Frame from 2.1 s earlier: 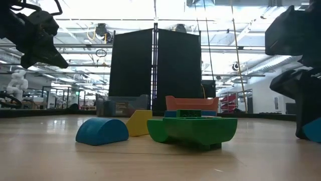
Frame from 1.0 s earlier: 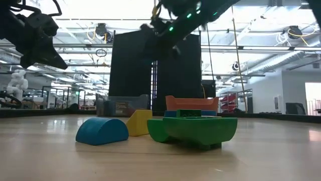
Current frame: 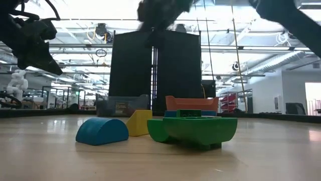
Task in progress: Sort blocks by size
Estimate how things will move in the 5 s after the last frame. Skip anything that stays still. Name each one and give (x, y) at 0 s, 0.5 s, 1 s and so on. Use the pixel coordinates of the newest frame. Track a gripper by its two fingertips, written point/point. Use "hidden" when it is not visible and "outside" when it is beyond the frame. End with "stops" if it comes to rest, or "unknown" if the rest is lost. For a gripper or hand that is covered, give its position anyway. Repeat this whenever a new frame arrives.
green curved plastic brick: (200, 132) (200, 132) (200, 132) (200, 132) (200, 132) (199, 132) (169, 120) (129, 77) (135, 47) (129, 71) hidden
green half-cylinder block: (164, 131) (164, 131) (164, 131) (164, 131) (164, 131) (164, 131) (155, 126) (148, 126) (145, 123) (149, 126) (150, 126)
yellow triangular block: (139, 124) (139, 124) (139, 124) (139, 124) (139, 124) (139, 124) (137, 123) (130, 121) stops
robot's right gripper: (133, 39)/(136, 52) outside outside/(224, 1) (217, 30)/(195, 50) (207, 131)/(171, 132) (201, 150)/(177, 145) (184, 143)/(176, 141) (135, 86)/(137, 88) (138, 51)/(142, 53) (135, 73)/(140, 76) (126, 54)/(133, 64)

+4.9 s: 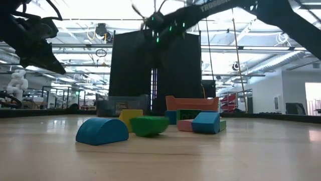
green half-cylinder block: (149, 126) (153, 125) (150, 126) (153, 127) (155, 128) stops
yellow triangular block: (130, 121) (130, 121) (128, 121) (126, 120) (123, 119) (117, 115) (117, 72) (133, 84) (133, 110) stops
robot's right gripper: (130, 67)/(139, 74) (127, 55)/(124, 67) (134, 115)/(128, 116) (119, 116)/(113, 115) (113, 139)/(110, 136) (112, 127)/(112, 126) (114, 66)/(114, 66) (133, 77)/(133, 77) (130, 78)/(134, 80) (133, 54)/(126, 64) (97, 71)/(70, 72)

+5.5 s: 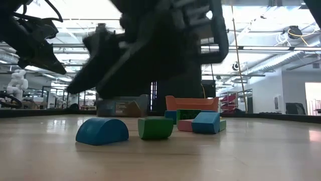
green half-cylinder block: (155, 128) (155, 128) (155, 128) (155, 128) (155, 128) (155, 128) (155, 128) (155, 128) (155, 128) (134, 109) (117, 61)
blue half-cylinder block: (102, 132) (100, 106) (98, 80) (96, 59) hidden hidden hidden hidden hidden hidden hidden
robot's right gripper: (76, 96)/(55, 93) (72, 155)/(65, 145) (71, 136)/(69, 133) (89, 61)/(92, 62) (125, 76)/(128, 77) (120, 73)/(129, 79) (134, 53)/(128, 73) (142, 107)/(130, 115) (138, 152)/(137, 147) (121, 123)/(122, 121) (106, 61)/(112, 63)

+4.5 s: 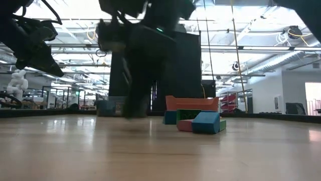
green half-cylinder block: (134, 109) (117, 61) (126, 85) hidden hidden hidden hidden hidden hidden hidden hidden
small blue triangular block: (171, 118) (171, 118) (171, 118) (171, 118) (171, 118) (171, 118) (145, 103) (119, 87) (94, 116) stops
robot's right gripper: (121, 123)/(122, 121) (106, 61)/(112, 63) (120, 81)/(126, 84) (113, 58)/(123, 70) (140, 107)/(144, 111) (164, 131)/(166, 128) (171, 128)/(171, 127) (120, 79)/(120, 79) (129, 72)/(129, 72) (88, 80)/(96, 82) (86, 101)/(95, 100)

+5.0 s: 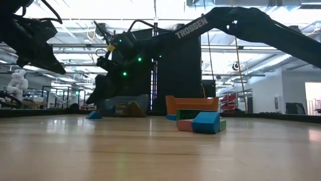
small blue triangular block: (94, 116) (92, 116) (90, 116) (99, 117) (113, 117) (119, 117) (119, 117) (119, 117) (119, 117) (121, 117) (128, 97)
robot's right gripper: (86, 101)/(95, 100) (85, 116)/(93, 115) (83, 120)/(87, 120) (82, 117)/(83, 117) (99, 106)/(100, 106) (116, 88)/(118, 91) (116, 104)/(134, 104) (112, 104)/(134, 108) (106, 127)/(130, 128) (117, 132)/(124, 132) (118, 80)/(123, 82)

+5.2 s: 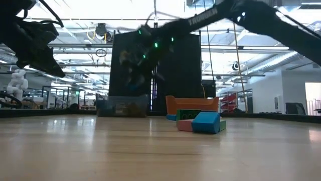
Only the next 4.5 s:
green rectangular plastic brick: (189, 117) (189, 117) (189, 117) (189, 117) (186, 117) (145, 77) (131, 68) hidden hidden hidden
robot's right gripper: (127, 85)/(131, 88) (121, 83)/(133, 91) (158, 61)/(161, 67) (172, 91)/(165, 93) (175, 126)/(171, 124) (141, 96)/(142, 97) (129, 60)/(132, 61) (128, 80)/(136, 86) (144, 41)/(145, 54) (217, 77)/(197, 88)

